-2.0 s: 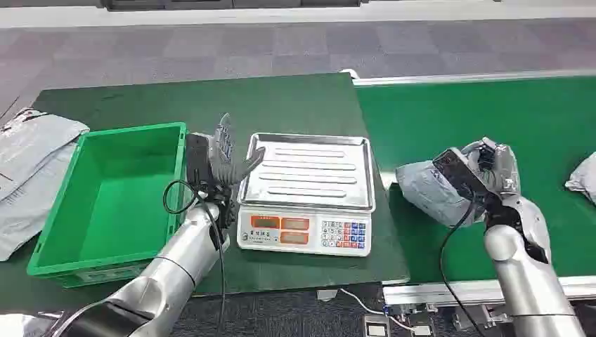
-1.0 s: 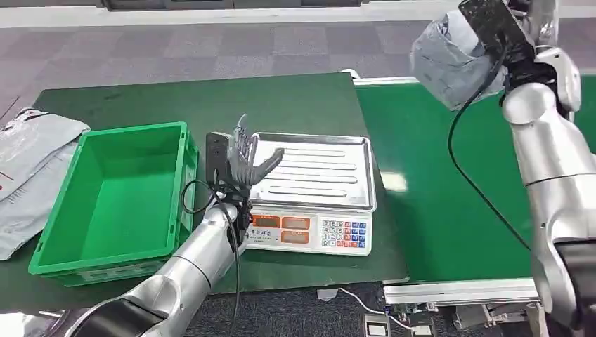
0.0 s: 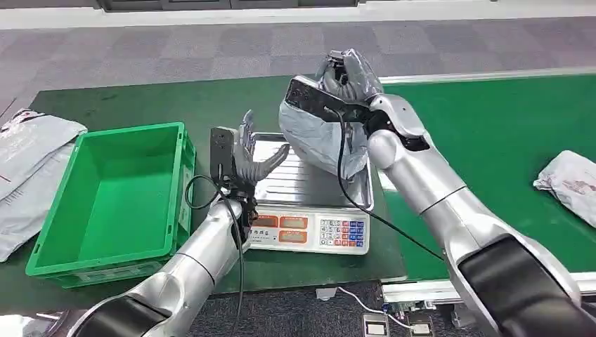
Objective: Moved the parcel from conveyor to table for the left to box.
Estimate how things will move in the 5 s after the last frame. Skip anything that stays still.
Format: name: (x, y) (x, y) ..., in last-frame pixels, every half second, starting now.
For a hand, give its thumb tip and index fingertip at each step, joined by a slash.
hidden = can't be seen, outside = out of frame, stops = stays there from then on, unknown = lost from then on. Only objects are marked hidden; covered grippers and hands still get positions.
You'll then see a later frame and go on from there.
grey plastic parcel with red print: (324, 128) (323, 129) (323, 129) (323, 129) (312, 171) (303, 194) (303, 195) (302, 195) (302, 195) (306, 197) (309, 198)
long grey plastic parcel with red print: (579, 192) (575, 194) (571, 195) (567, 198) (562, 201) (558, 203) (553, 205) (549, 207) (544, 209) (539, 212) (535, 214)
left robot hand: (288, 146)/(250, 111) (288, 146)/(250, 111) (288, 146)/(250, 111) (288, 146)/(250, 111) (276, 136)/(272, 124) (269, 134)/(274, 129) (277, 138)/(273, 122) (297, 151)/(277, 108) (311, 176)/(304, 125) (320, 201)/(331, 162) (320, 212)/(333, 169)
right robot hand: (320, 81)/(331, 57) (319, 82)/(330, 58) (319, 82)/(330, 58) (319, 82)/(330, 58) (324, 129)/(341, 87) (333, 142)/(362, 91) (368, 129)/(402, 82) (407, 110)/(450, 68) (429, 107)/(476, 67) (441, 102)/(490, 64) (439, 86)/(489, 46)

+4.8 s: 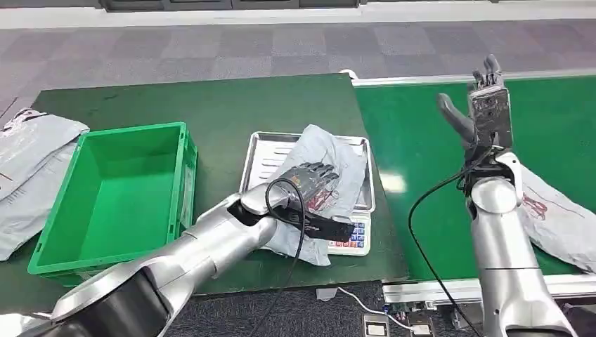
grey plastic parcel with red print: (308, 197) (310, 198) (311, 197) (290, 183) (311, 155) (242, 147) (152, 145) (127, 168) (130, 195) stops
long grey plastic parcel with red print: (537, 213) (533, 215) (527, 216) (521, 216) (515, 215) (507, 214) (499, 213) (491, 212) (483, 213) (474, 213) (464, 214)
left robot hand: (319, 210)/(333, 167) (321, 215)/(332, 171) (321, 207)/(326, 182) (304, 180)/(305, 156) (314, 134)/(313, 108) (244, 128)/(239, 104) (155, 132)/(144, 111) (123, 158)/(112, 138) (155, 182)/(131, 135) (162, 182)/(132, 135) (170, 182)/(133, 136)
right robot hand: (441, 95)/(491, 56) (436, 72)/(486, 31) (426, 66)/(472, 27) (416, 63)/(460, 26) (428, 96)/(473, 56) (438, 111)/(483, 72) (447, 122)/(493, 84) (469, 145)/(514, 109) (468, 152)/(519, 125) (469, 173)/(517, 150) (470, 195)/(514, 176)

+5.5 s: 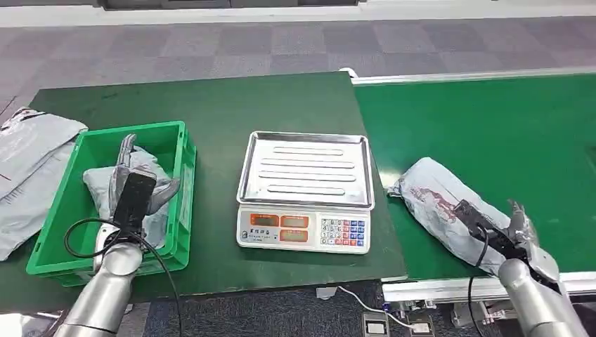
long grey plastic parcel with red print: (454, 214) (447, 216) (440, 217) (437, 222) (442, 240) (448, 257) (451, 266) (451, 199) (453, 145) (427, 147) (379, 163)
flat grey parcel with red logo: hidden hidden (593, 154) (591, 160) (590, 166) (589, 173) (588, 182) (586, 190) (586, 197) (584, 201) (580, 203)
left robot hand: (177, 182)/(133, 136) (169, 183)/(117, 143) (163, 185)/(104, 147) (163, 186)/(106, 144) (170, 182)/(115, 138) (176, 178)/(124, 132) (180, 177)/(129, 130) (168, 190)/(112, 145) (160, 197)/(100, 154) (169, 192)/(113, 147) (185, 182)/(134, 136)
right robot hand: (470, 216)/(512, 201) (461, 218)/(501, 198) (451, 222)/(487, 198) (443, 236)/(470, 214) (459, 255)/(477, 235) (475, 274)/(484, 257) (484, 282)/(489, 267) (499, 211)/(508, 190) (522, 147)/(534, 123) (495, 143)/(506, 121) (436, 158)/(445, 137)

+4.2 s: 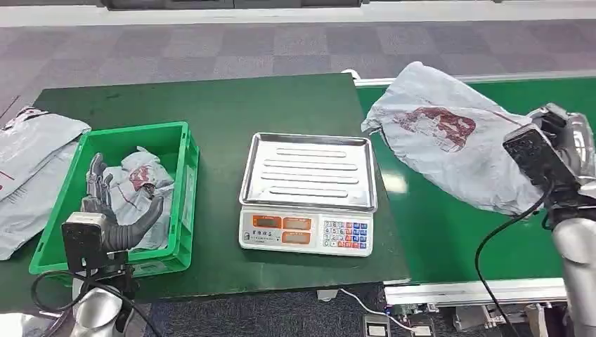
long grey plastic parcel with red print: (455, 138) (408, 154) (360, 169) (313, 185) (312, 187) (311, 188) (310, 189) (310, 189) (309, 190) (309, 192) (306, 186)
flat grey parcel with red logo: (587, 199) (583, 201) (579, 204) (575, 206) (568, 206) (562, 206) (556, 207) (549, 208) (543, 208) (539, 208) (533, 208)
left robot hand: (159, 197)/(100, 154) (175, 188)/(121, 143) (192, 178)/(142, 132) (208, 168)/(164, 121) (214, 166)/(170, 116) (221, 163)/(176, 111) (229, 160)/(184, 106) (243, 157)/(201, 99) (314, 179)/(310, 126) (335, 231)/(350, 188) (344, 238)/(361, 202)
right robot hand: (530, 134)/(543, 111) (471, 149)/(482, 127) (412, 164)/(421, 144) (353, 180)/(359, 160) (352, 166)/(369, 134) (351, 152)/(379, 108) (355, 137)/(393, 84) (378, 121)/(420, 67) (415, 90)/(464, 41) (422, 87)/(469, 42) (422, 88)/(467, 44)

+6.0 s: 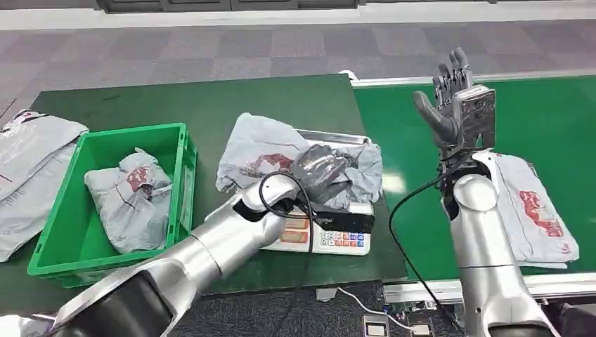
long grey plastic parcel with red print: (294, 165) (231, 144) (167, 123) (86, 183) (79, 189) (78, 190) (78, 190) (86, 195) (90, 197) stops
flat grey parcel with red logo: (521, 209) (511, 208) (501, 208) (498, 209) (490, 209) (483, 210) (475, 211) (465, 213) (457, 213) (450, 214) (443, 214)
left robot hand: (346, 186)/(352, 160) (289, 149)/(288, 124) (232, 112)/(223, 88) (161, 152)/(149, 134) (151, 161)/(140, 142) (150, 161)/(139, 142) (150, 161)/(140, 142) (159, 167)/(140, 138) (164, 169)/(139, 134) (166, 168)/(139, 132) (167, 165)/(132, 127)
right robot hand: (417, 93)/(458, 49) (426, 102)/(471, 61) (435, 111)/(484, 73) (430, 138)/(473, 104) (427, 143)/(470, 110) (427, 144)/(469, 112) (427, 144)/(469, 112) (467, 189)/(513, 150) (484, 213)/(529, 173) (486, 222)/(527, 185) (477, 228)/(510, 194)

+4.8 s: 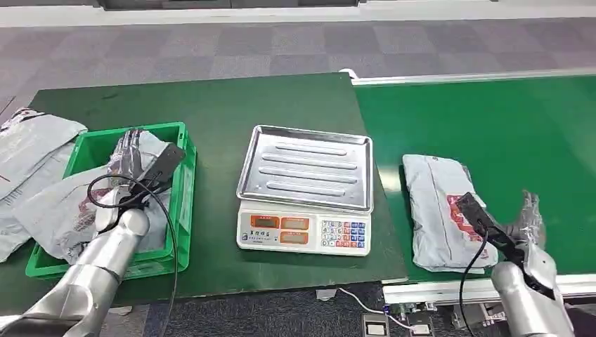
flat grey parcel with red logo: (446, 214) (439, 215) (432, 215) (423, 214) (417, 217) (416, 219) (420, 220) stops
left robot hand: (168, 168)/(139, 130) (166, 160)/(122, 122) (164, 154)/(108, 114) (166, 163)/(107, 123) (179, 163)/(123, 121) (179, 169)/(123, 127) (166, 182)/(105, 139) (157, 191)/(91, 146) (158, 188)/(91, 143) (164, 179)/(102, 134) (171, 171)/(113, 126)
right robot hand: (488, 228)/(526, 193) (461, 228)/(485, 196) (439, 232)/(450, 204) (424, 245)/(444, 217) (426, 245)/(439, 224) (429, 240)/(439, 224) (475, 192)/(476, 175) (525, 140)/(518, 121) (556, 104)/(547, 84) (501, 162)/(502, 135) (446, 219)/(456, 185)

